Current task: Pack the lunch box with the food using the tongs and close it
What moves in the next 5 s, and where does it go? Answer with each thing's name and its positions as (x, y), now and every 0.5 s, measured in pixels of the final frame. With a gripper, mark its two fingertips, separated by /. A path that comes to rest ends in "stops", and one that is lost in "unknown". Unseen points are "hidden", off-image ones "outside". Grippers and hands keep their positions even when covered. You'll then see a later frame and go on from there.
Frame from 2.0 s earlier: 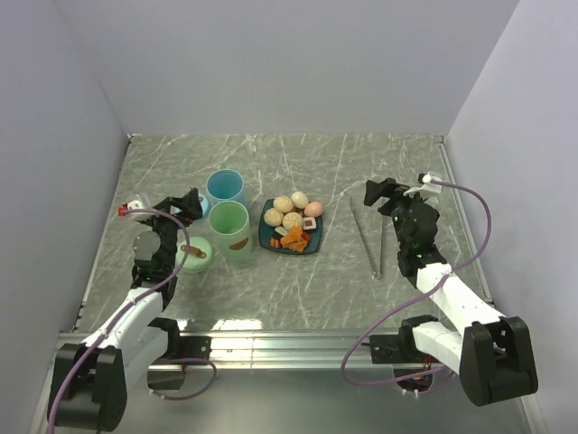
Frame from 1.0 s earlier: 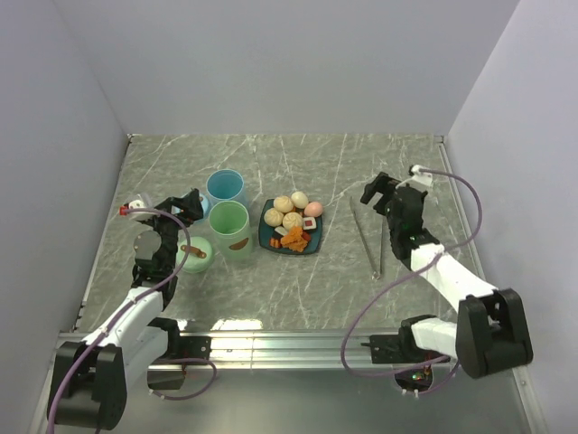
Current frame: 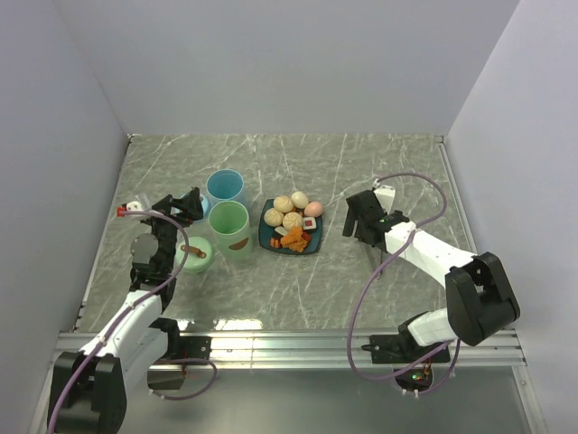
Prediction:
metal tongs: (370, 234) (370, 234) (368, 232) (367, 225) (359, 219) (342, 213) (320, 215) (307, 219) (305, 219) (307, 217) (287, 225)
cream steamed bun: (284, 204) (284, 204) (284, 204) (284, 204) (284, 204) (284, 204) (284, 204) (284, 204) (285, 203) (289, 198) (261, 203)
robot's right gripper: (355, 230)/(383, 237) (361, 241)/(389, 248) (351, 239)/(377, 244) (355, 239)/(372, 242) (355, 223)/(373, 227) (339, 220)/(357, 221) (313, 230)/(330, 226) (301, 227)/(318, 222) (301, 229)/(315, 225) (306, 225)/(316, 222) (293, 223)/(302, 219)

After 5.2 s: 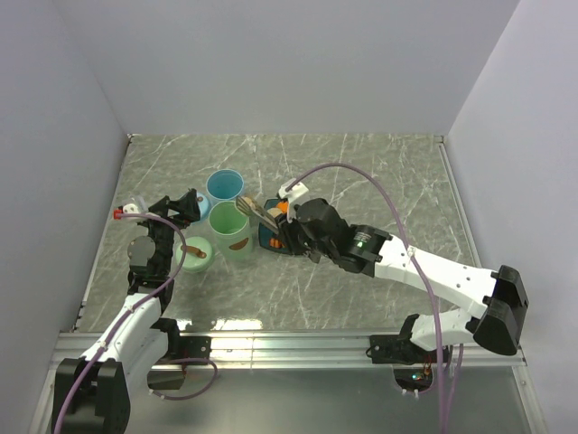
metal tongs: (277, 229) (272, 230) (271, 226) (295, 214) (296, 225) (293, 229) (295, 229) (296, 220) (283, 218) (266, 225) (268, 222)
cream steamed bun: (247, 205) (237, 208) hidden (235, 232) stops
cream steamed bun: (274, 217) (274, 217) (274, 217) (274, 217) (274, 217) (274, 217) (274, 217) (274, 204) (253, 200) (233, 217) (231, 232)
robot's right gripper: (279, 235)/(287, 230) (269, 244)/(281, 234) (270, 239)/(284, 226) (293, 223)/(311, 214) (293, 235)/(310, 226) (290, 239)/(306, 229) (295, 238)/(303, 232) (298, 224)/(306, 220) (284, 224)/(291, 219) (263, 235)/(272, 227) (259, 237)/(274, 224)

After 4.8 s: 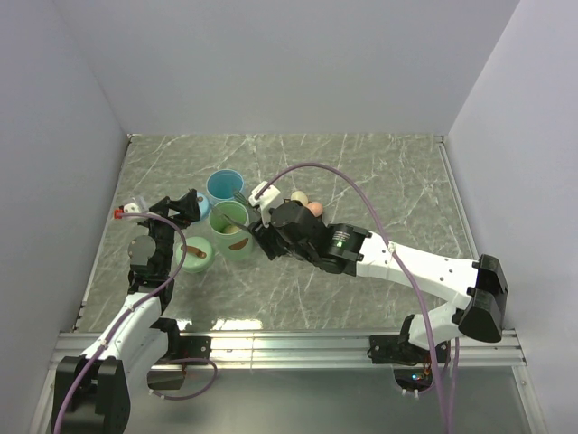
metal tongs: (260, 226) (279, 216) (302, 222) (302, 232) (302, 238) (301, 231) (290, 213) (262, 194) (260, 201) (275, 201) (306, 214)
cream steamed bun: hidden hidden hidden (292, 218) (292, 218) (290, 208) (272, 186) (233, 168) (224, 178) hidden hidden
robot's right gripper: (259, 239)/(273, 226) (274, 230)/(290, 217) (296, 229)/(314, 221) (301, 242)/(318, 235) (307, 248)/(317, 244) (305, 237)/(314, 233) (289, 223)/(298, 218) (257, 204)/(267, 198) (247, 210)/(262, 199) (268, 215)/(286, 204) (296, 224)/(315, 217)

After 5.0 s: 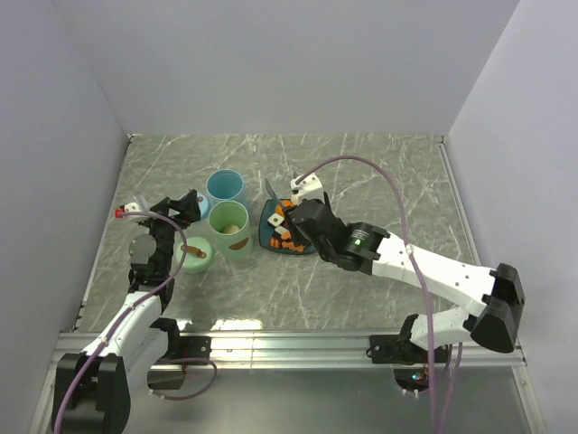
metal tongs: (305, 214) (316, 211) (311, 211) (310, 214) (309, 214) (309, 213) (309, 211) (309, 202) (286, 186) (259, 191) (257, 192)
white egg: hidden hidden hidden hidden hidden hidden hidden hidden (263, 159) (233, 166) hidden
robot's right gripper: (296, 224)/(315, 217) (307, 219)/(326, 213) (305, 220)/(322, 213) (306, 223)/(322, 217) (307, 222)/(323, 215) (309, 222)/(324, 215) (310, 218)/(321, 214) (309, 210)/(320, 206) (281, 195)/(292, 189) (254, 198)/(266, 190) (247, 199)/(263, 187)

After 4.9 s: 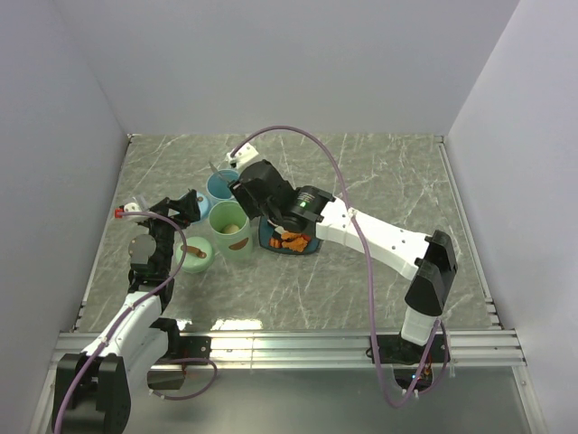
metal tongs: (253, 191) (289, 200) (315, 218) (320, 226) (320, 229) (320, 227) (320, 216) (294, 209) (268, 221) (275, 221) (288, 221)
pinkish brown egg: hidden hidden hidden hidden hidden hidden hidden (257, 182) (238, 198) (237, 217) (238, 232)
robot's right gripper: (247, 200)/(263, 188) (280, 208)/(297, 199) (311, 229)/(329, 223) (315, 235)/(333, 230) (316, 237)/(332, 232) (320, 235)/(331, 232) (321, 225)/(332, 222) (289, 217)/(300, 212) (265, 232)/(275, 224) (262, 236)/(276, 224) (285, 235)/(301, 226)

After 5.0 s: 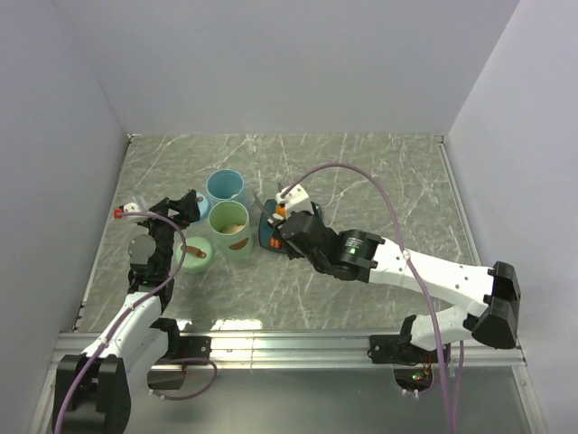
metal tongs: (292, 222) (301, 239) (309, 253) (304, 253) (299, 251) (297, 241) (294, 233) (292, 234) (291, 235) (294, 227) (285, 211)
orange fried chicken piece: hidden hidden (292, 232) (289, 232) (285, 231) (280, 225) (275, 221) (275, 221) (276, 219) (280, 206) (262, 189)
robot's right gripper: (287, 237)/(304, 227) (308, 254)/(327, 247) (305, 261)/(324, 255) (301, 261)/(314, 257) (302, 255)/(310, 252) (302, 231)/(308, 229) (296, 237)/(307, 233) (290, 242)/(304, 236) (288, 249)/(302, 243) (293, 242)/(302, 238) (282, 212)/(292, 208)

